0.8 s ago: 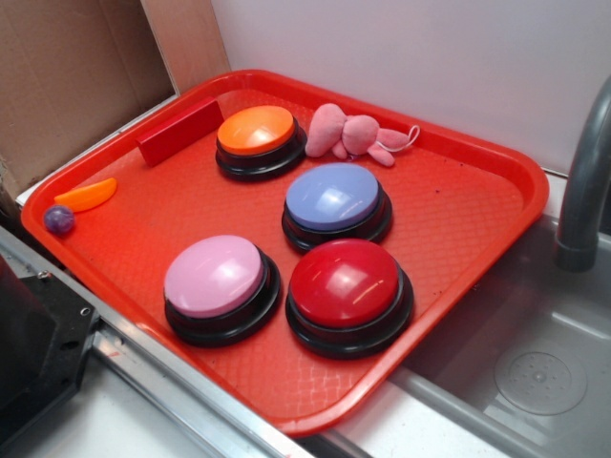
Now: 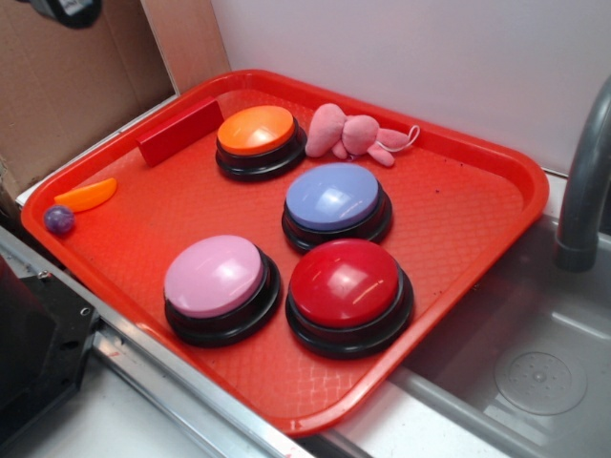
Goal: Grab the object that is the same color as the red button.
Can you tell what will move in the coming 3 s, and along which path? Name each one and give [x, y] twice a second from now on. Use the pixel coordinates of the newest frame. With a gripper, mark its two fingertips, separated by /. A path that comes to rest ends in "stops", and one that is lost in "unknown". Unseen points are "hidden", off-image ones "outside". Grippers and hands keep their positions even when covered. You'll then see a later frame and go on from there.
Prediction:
robot's right gripper: [43, 0]/[88, 17] [129, 40]/[163, 59] [150, 84]/[182, 96] [144, 106]/[179, 120] [149, 119]/[184, 136] [156, 129]/[189, 147] [161, 133]/[180, 143]

